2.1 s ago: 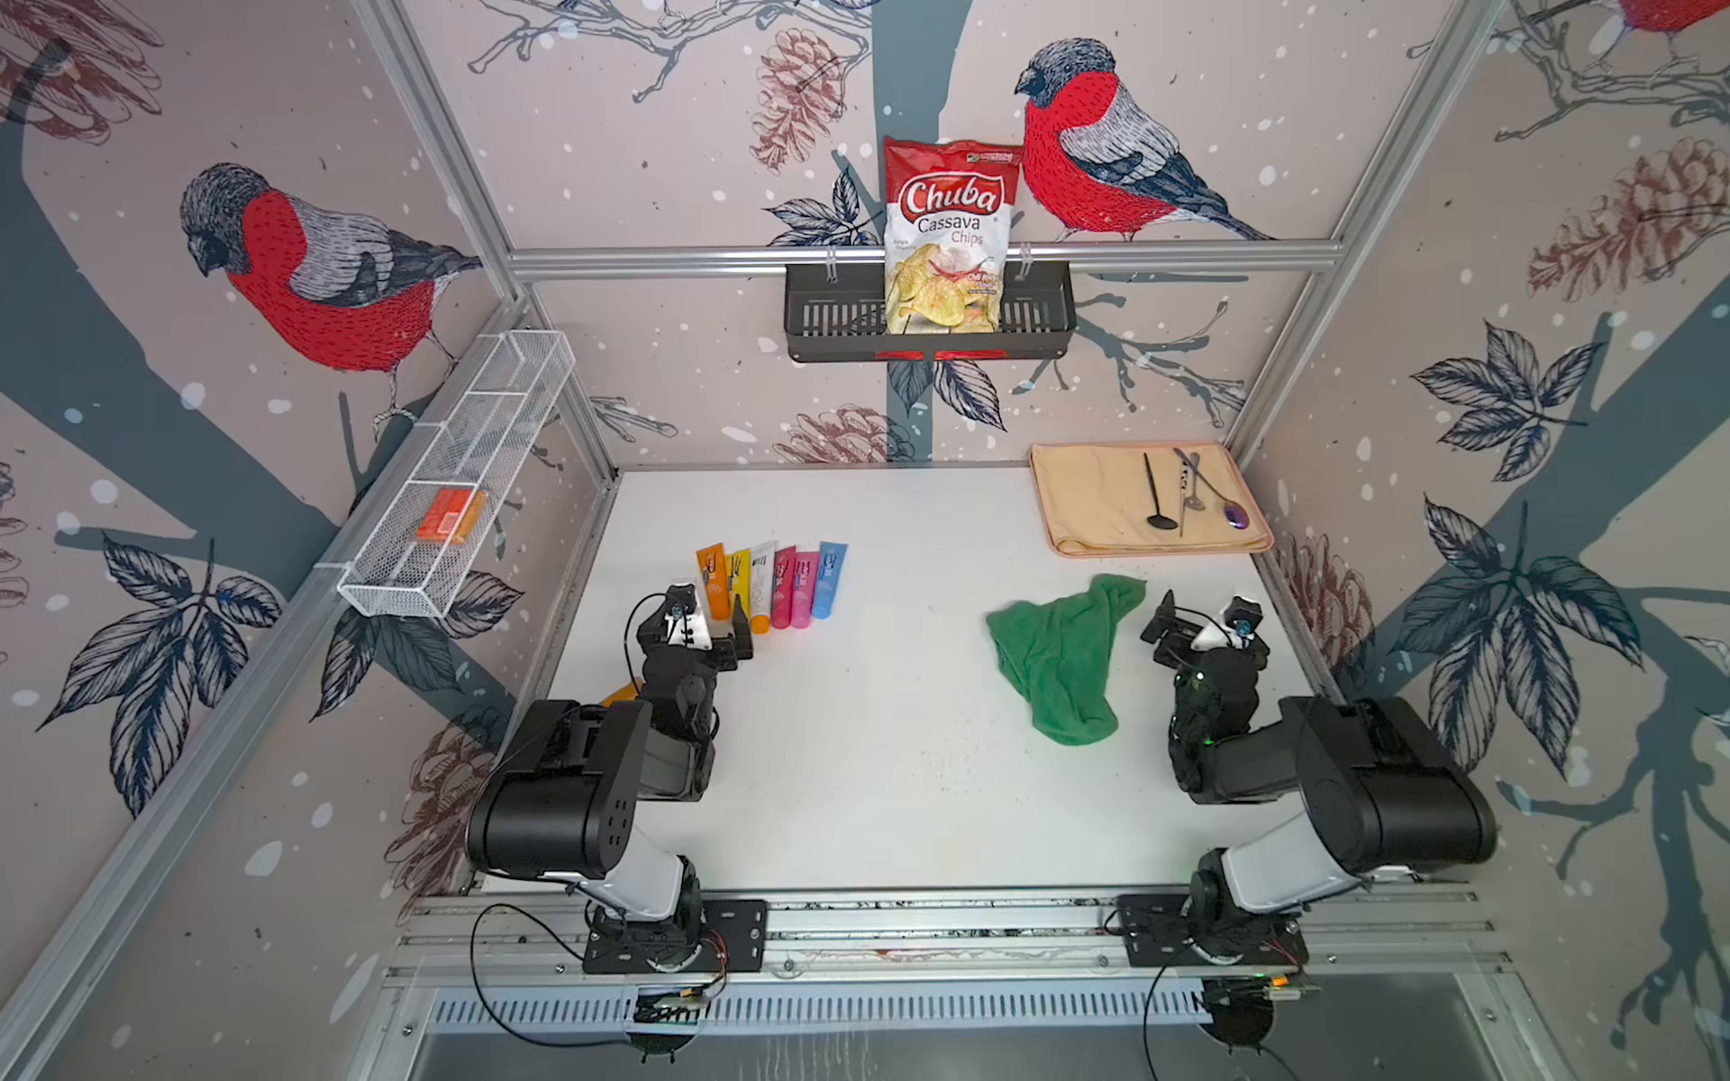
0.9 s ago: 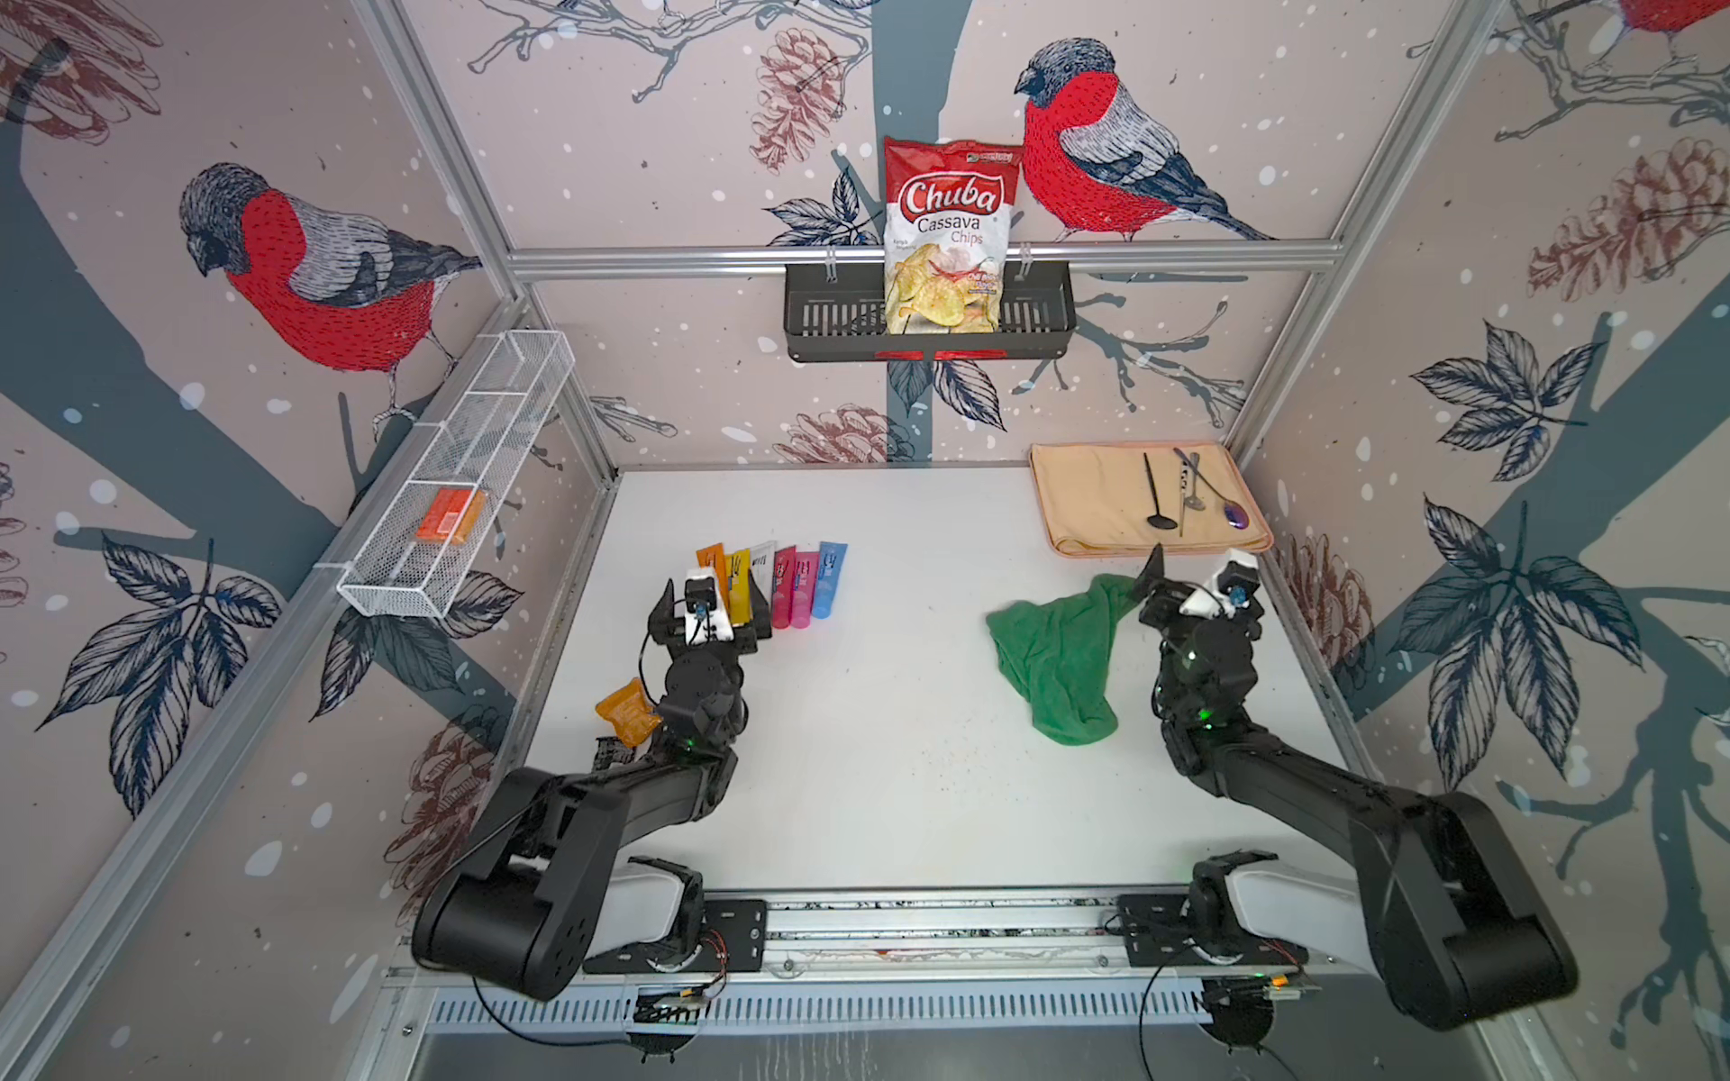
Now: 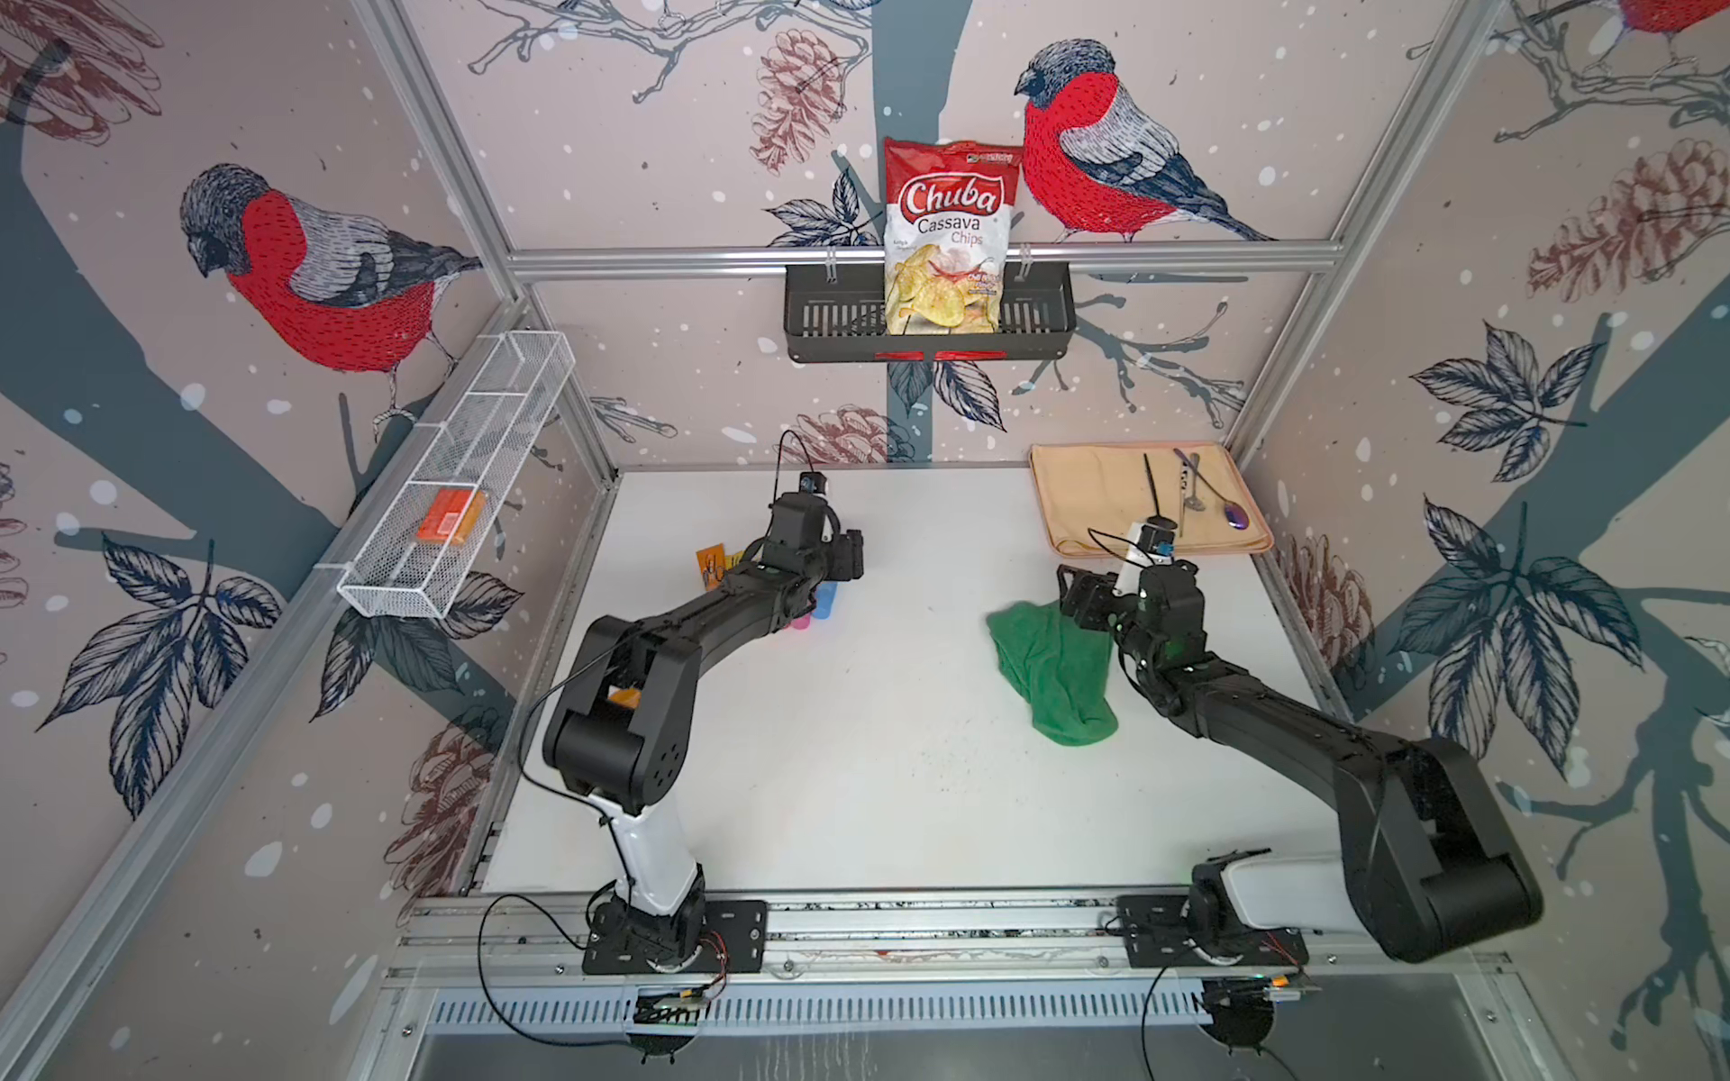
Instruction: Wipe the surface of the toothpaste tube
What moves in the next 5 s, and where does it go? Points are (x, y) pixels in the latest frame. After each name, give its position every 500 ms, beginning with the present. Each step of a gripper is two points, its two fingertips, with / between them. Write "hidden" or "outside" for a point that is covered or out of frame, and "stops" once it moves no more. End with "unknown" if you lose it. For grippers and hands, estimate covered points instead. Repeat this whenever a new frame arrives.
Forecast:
blue toothpaste tube: (827, 578) (827, 578) (827, 578) hidden hidden hidden hidden (919, 668) stops
green cloth: (1065, 654) (1065, 654) (1065, 654) (1065, 654) (1065, 654) (1065, 654) (1065, 654) (1065, 654) (1060, 649) (1033, 639) (1007, 640)
robot's left gripper: (814, 538)/(857, 539) (829, 575)/(861, 579) (809, 584)/(841, 589) (820, 586)/(840, 590) (832, 594)/(846, 597) (864, 621)/(873, 624) (896, 677)/(908, 685) (887, 682)/(912, 702) (859, 701)/(899, 725) (854, 691)/(883, 706) (891, 659)/(923, 679)
robot's right gripper: (1061, 568)/(1104, 576) (1058, 572)/(1099, 579) (1057, 571)/(1098, 578) (1056, 574)/(1096, 581) (1056, 575)/(1096, 582) (1060, 579)/(1099, 585) (1026, 623)/(1065, 625) (1013, 659)/(1050, 657) (1041, 639)/(1043, 639) (1035, 598)/(1037, 598) (979, 608)/(981, 608)

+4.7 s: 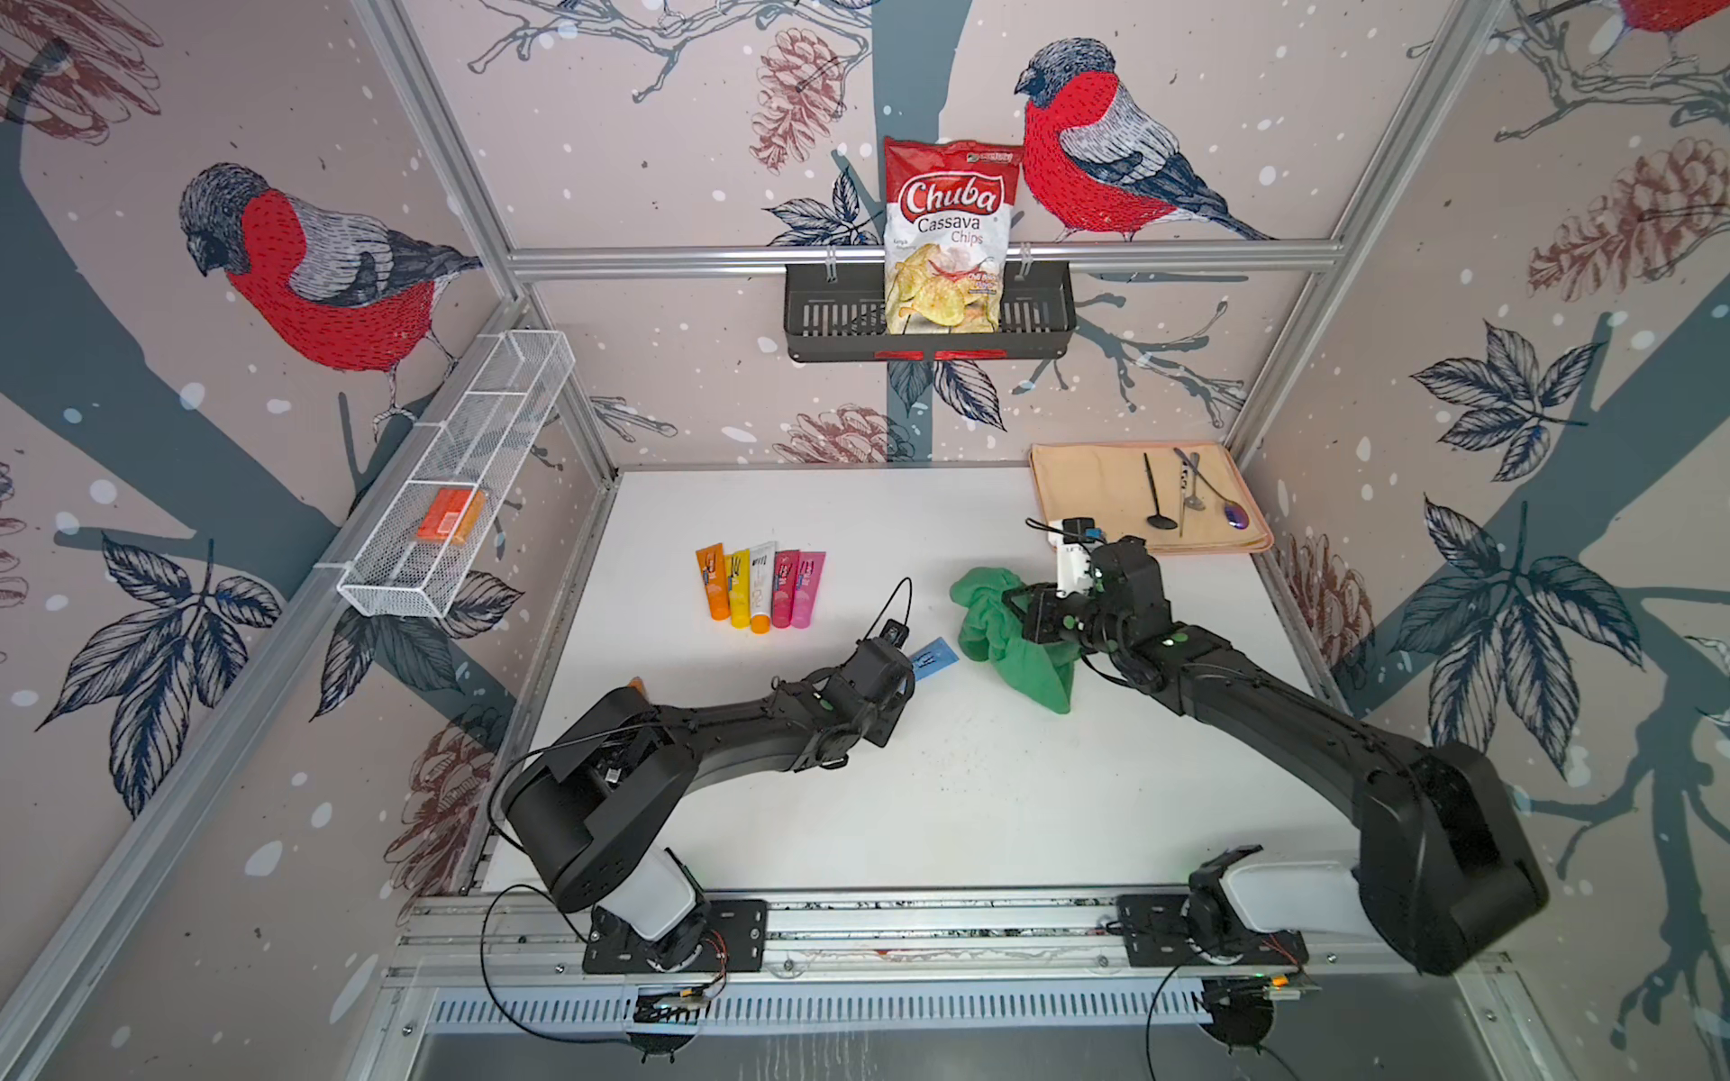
green cloth: (1016, 635) (1000, 643) (984, 651) stops
robot's right gripper: (1006, 596)/(1008, 596) (957, 601)/(958, 601) (942, 615)/(943, 615) (910, 650)/(912, 650) (895, 652)/(897, 651) (940, 660)/(942, 660) (914, 668)/(915, 668) (937, 647)/(940, 647) (919, 652)/(921, 651) (889, 672)/(890, 671) (926, 644)/(928, 644)

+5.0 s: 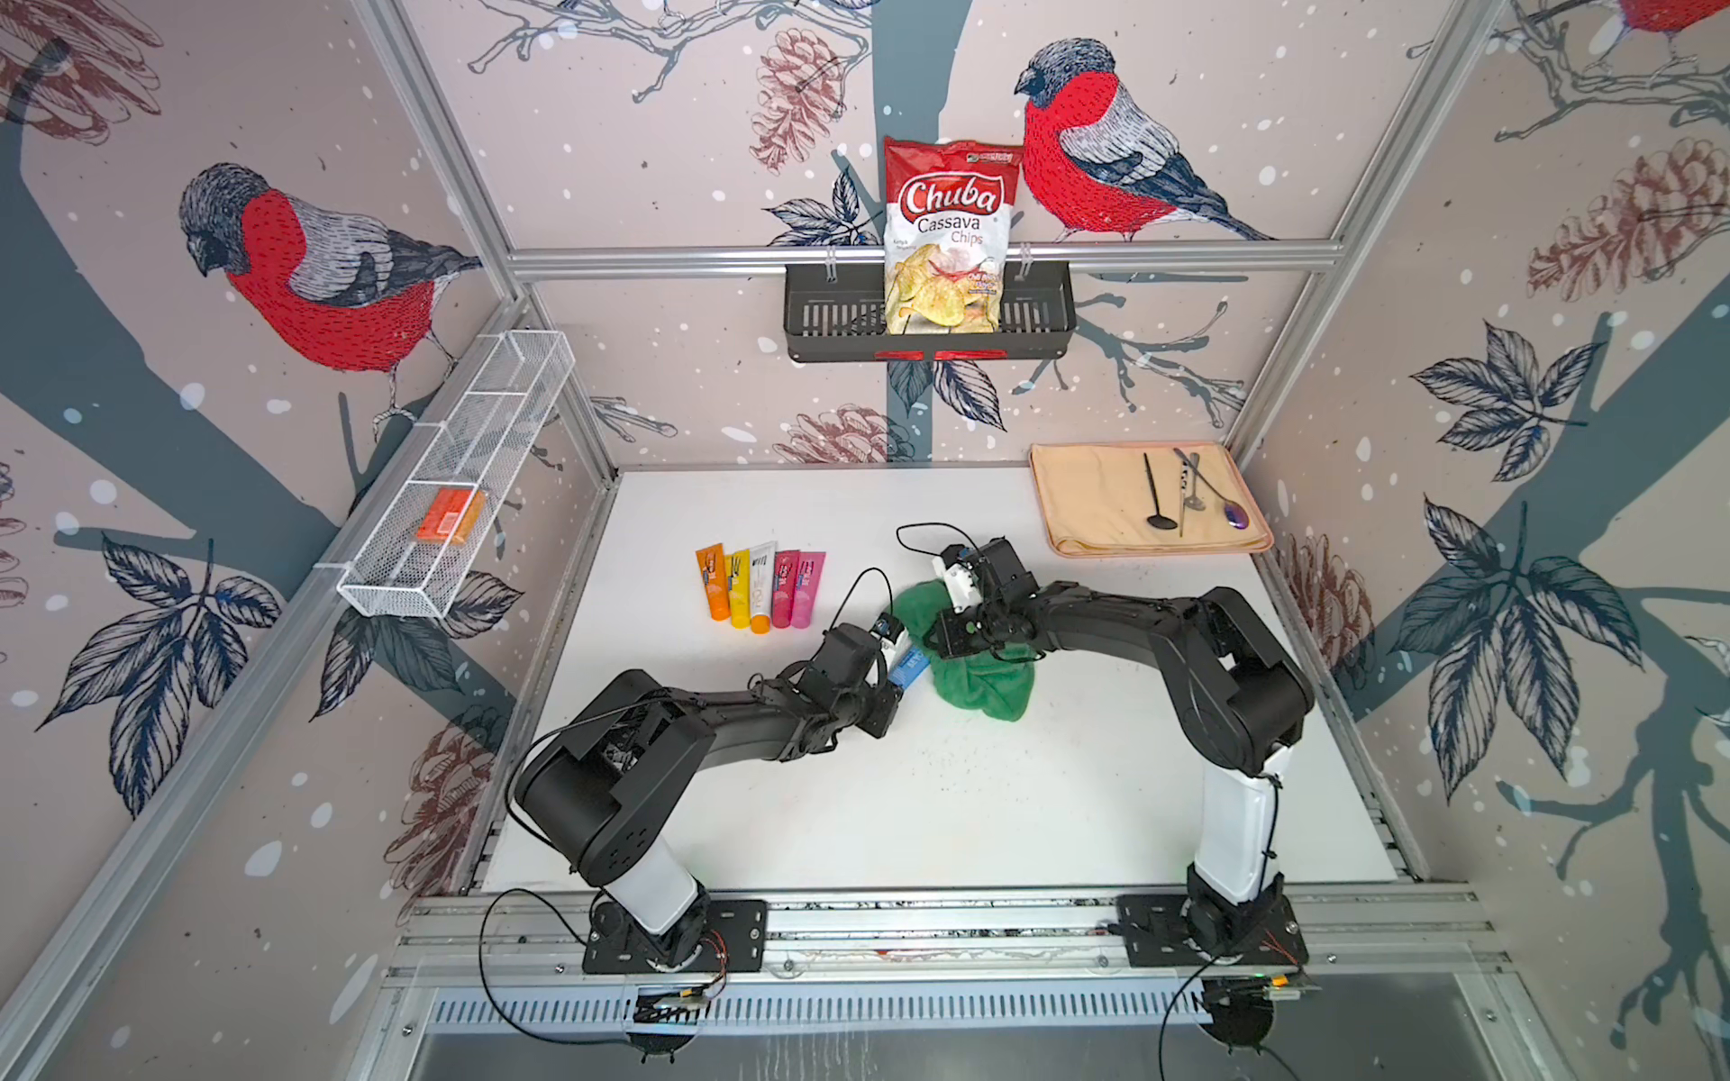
robot's right gripper: (926, 644)/(928, 643) (950, 642)/(952, 641) (905, 669)/(907, 669) (915, 663)/(916, 662) (928, 653)/(930, 653) (899, 679)/(901, 679) (915, 666)/(917, 666) (938, 648)/(939, 647) (915, 669)/(917, 668) (907, 679)/(909, 678) (937, 646)/(939, 645)

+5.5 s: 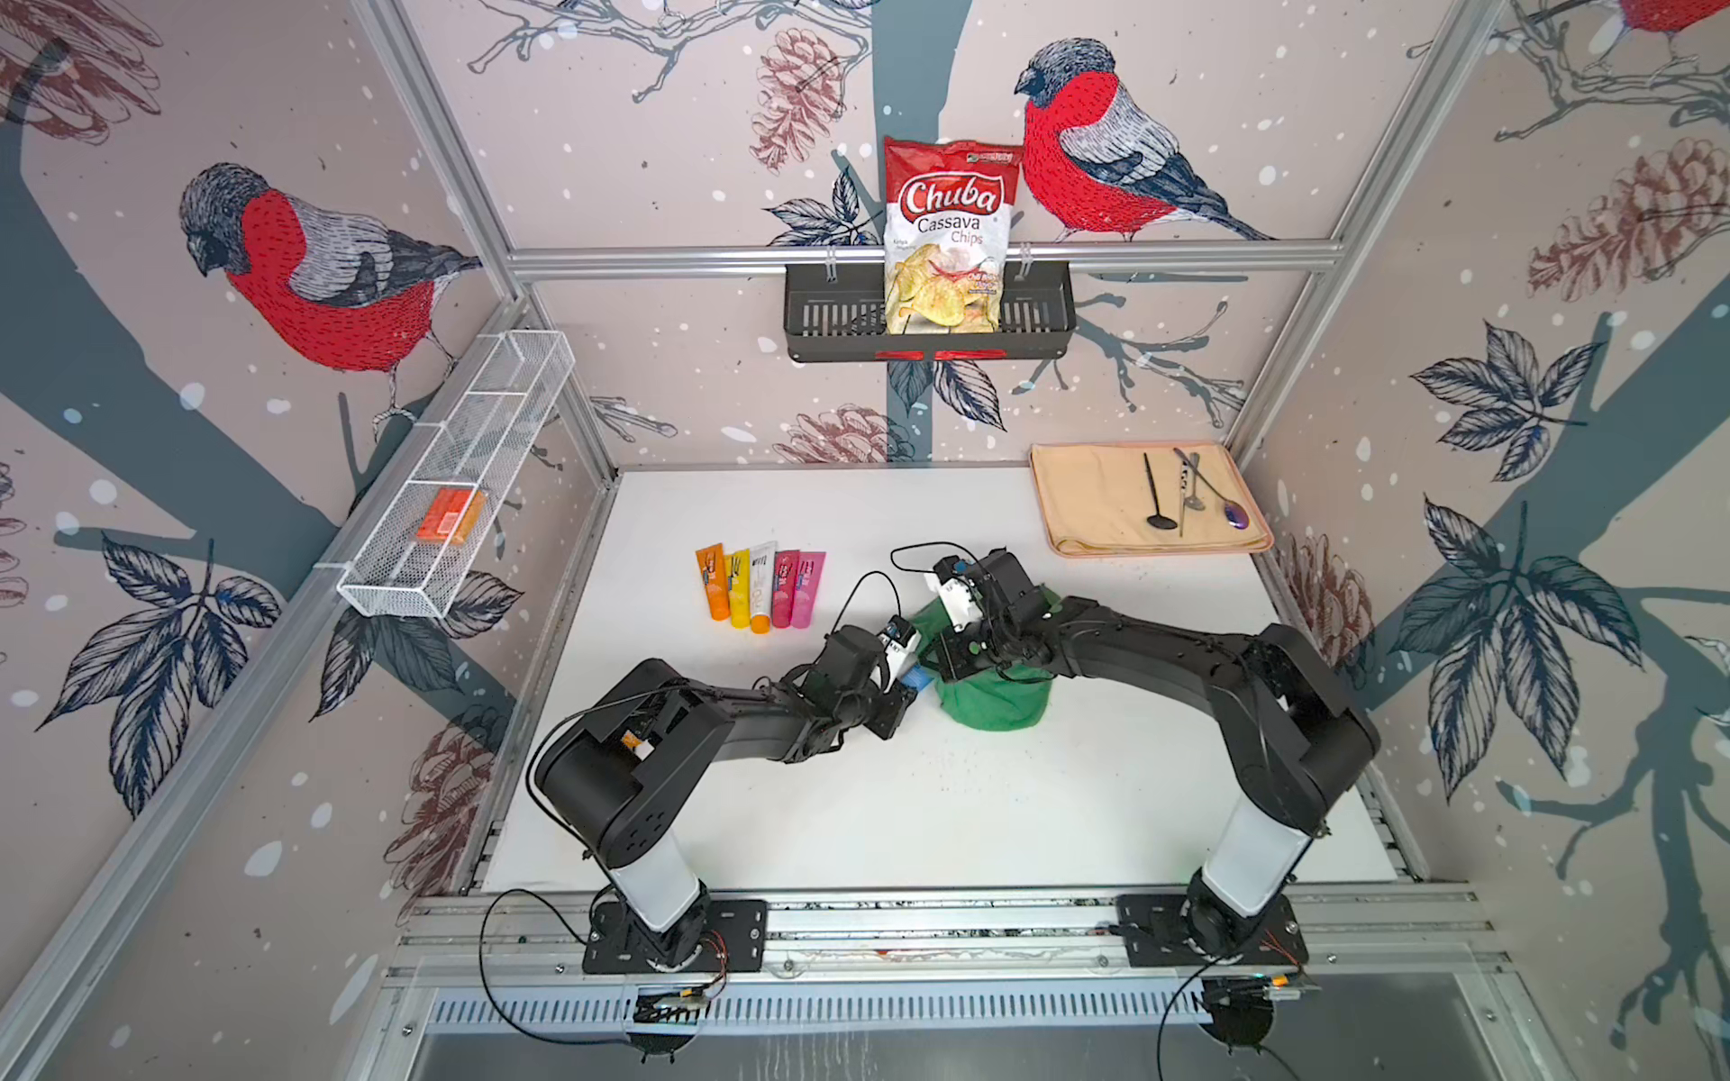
robot's right gripper: (921, 660)/(923, 659) (900, 672)/(902, 672) (916, 650)/(917, 650) (977, 617)/(979, 617) (922, 647)/(924, 646) (926, 669)/(928, 669) (977, 648)/(979, 648) (932, 659)/(933, 659) (923, 679)/(925, 679) (948, 660)/(950, 660) (919, 673)/(921, 673)

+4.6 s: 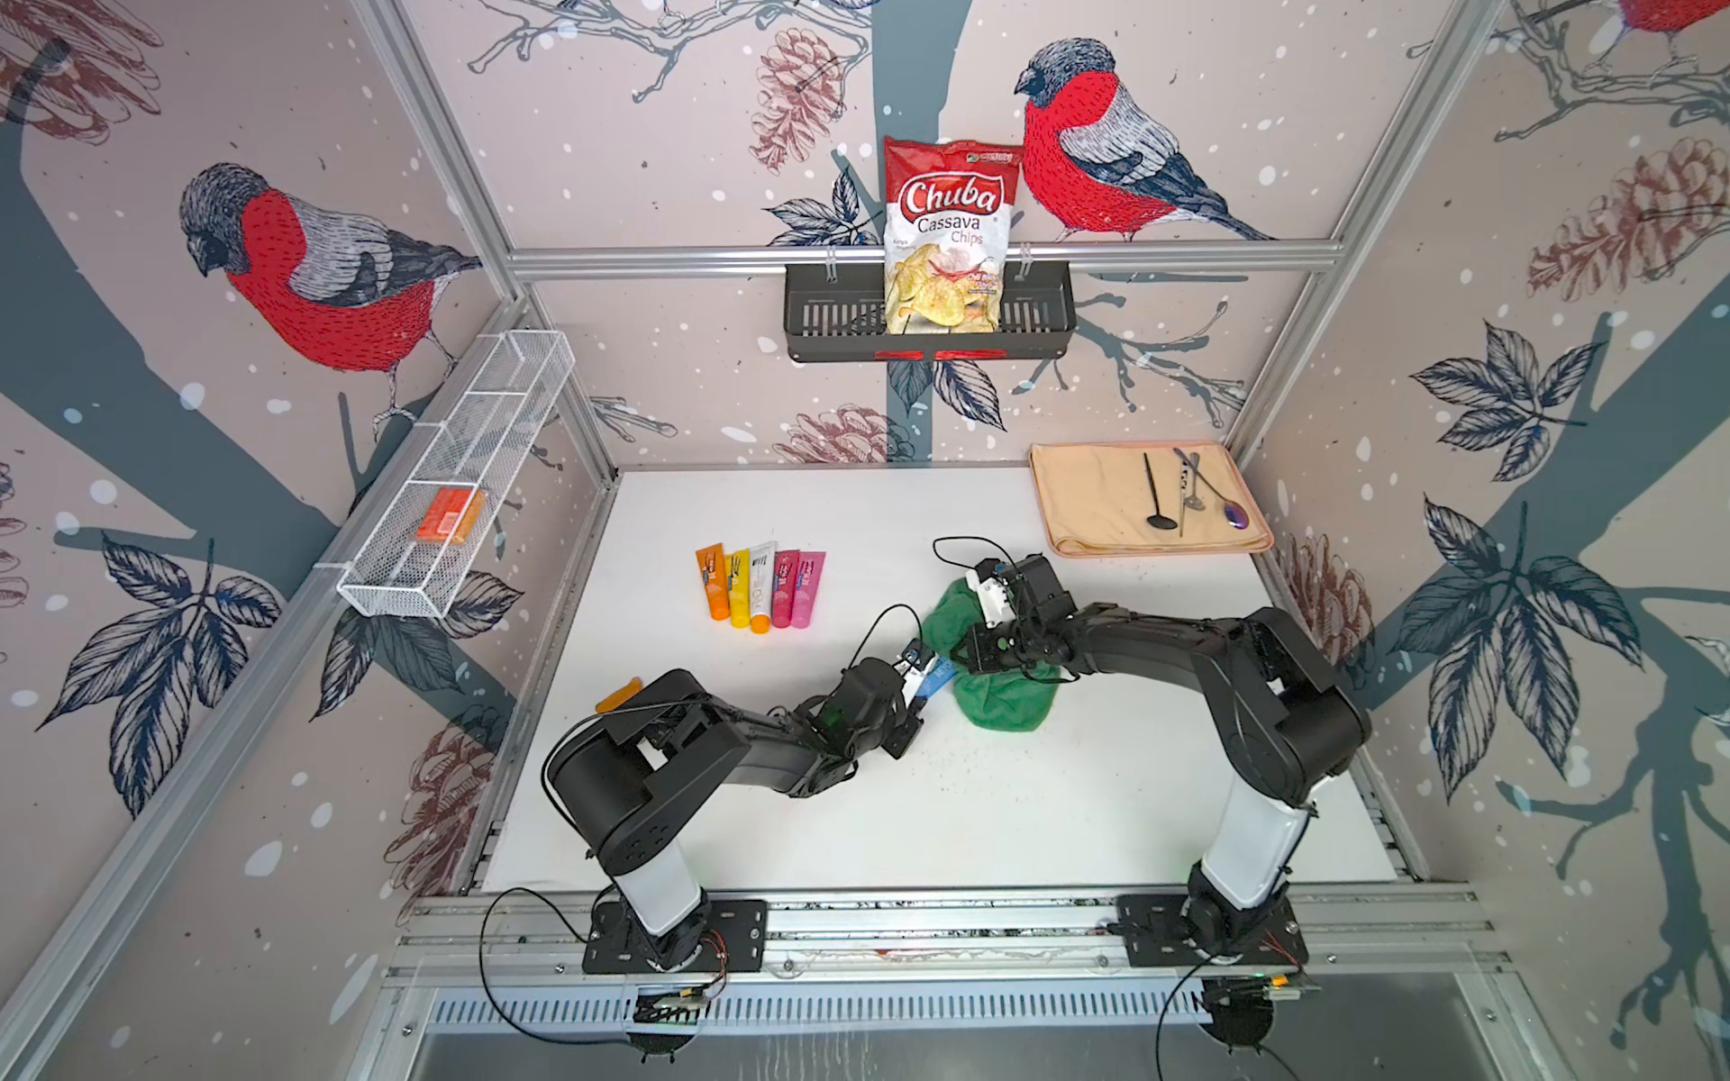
blue toothpaste tube: (933, 678) (933, 678) (933, 678) (933, 678) (933, 679) (933, 680) (933, 681) (940, 671) (956, 660) stops
green cloth: (995, 657) (981, 670) (984, 675) (987, 680) (991, 681) (994, 672) (998, 663) (1005, 655) (1053, 641) stops
robot's right gripper: (954, 656)/(956, 656) (912, 680)/(913, 680) (937, 671)/(938, 671) (947, 664)/(949, 663) (924, 693)/(925, 693) (954, 663)/(957, 663) (964, 649)/(966, 649) (969, 644)/(971, 643) (1089, 617)/(1091, 617) stops

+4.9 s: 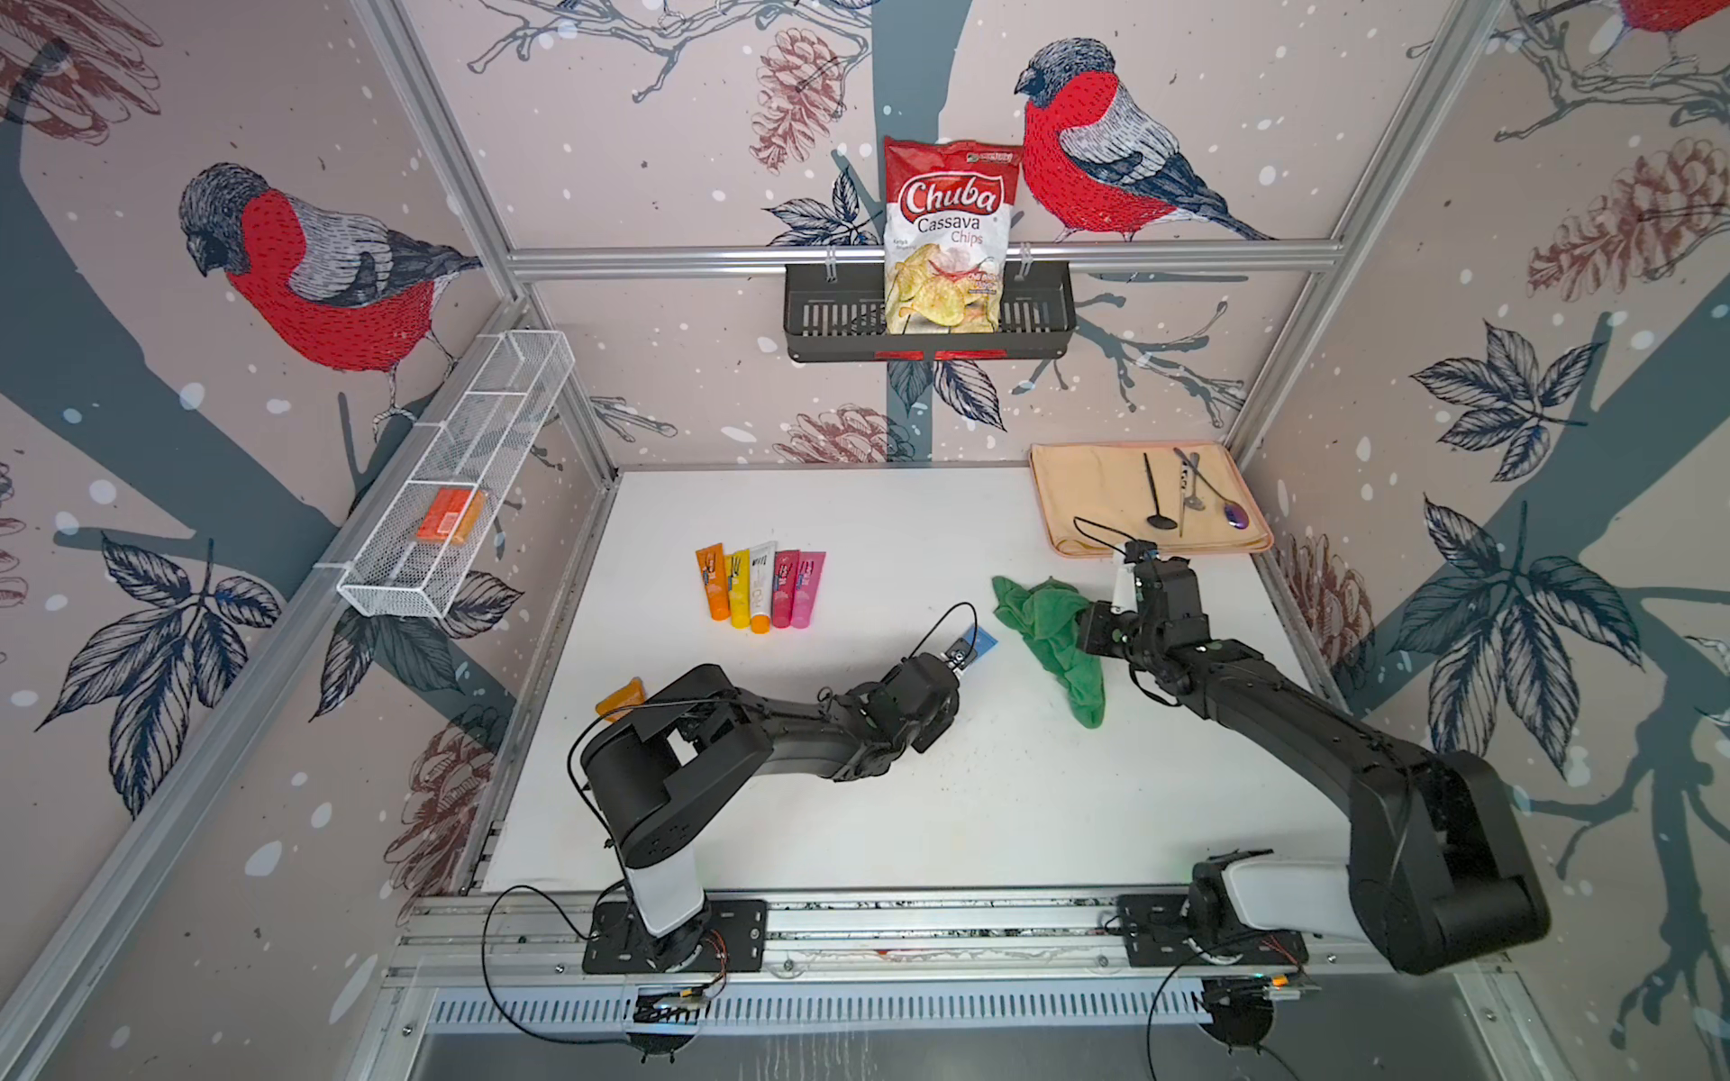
blue toothpaste tube: (965, 659) (976, 657) (984, 659) (978, 667) (973, 674) (968, 681) (968, 681) (968, 681) (958, 677) (941, 656) (921, 653)
robot's left gripper: (922, 682)/(935, 694) (935, 678)/(951, 693) (947, 680)/(955, 687) (929, 679)/(939, 680) (938, 700)/(942, 689) (917, 633)/(944, 626) (924, 684)/(955, 692) (939, 699)/(960, 706) (959, 698)/(960, 699) (924, 669)/(925, 670) (900, 673)/(910, 687)

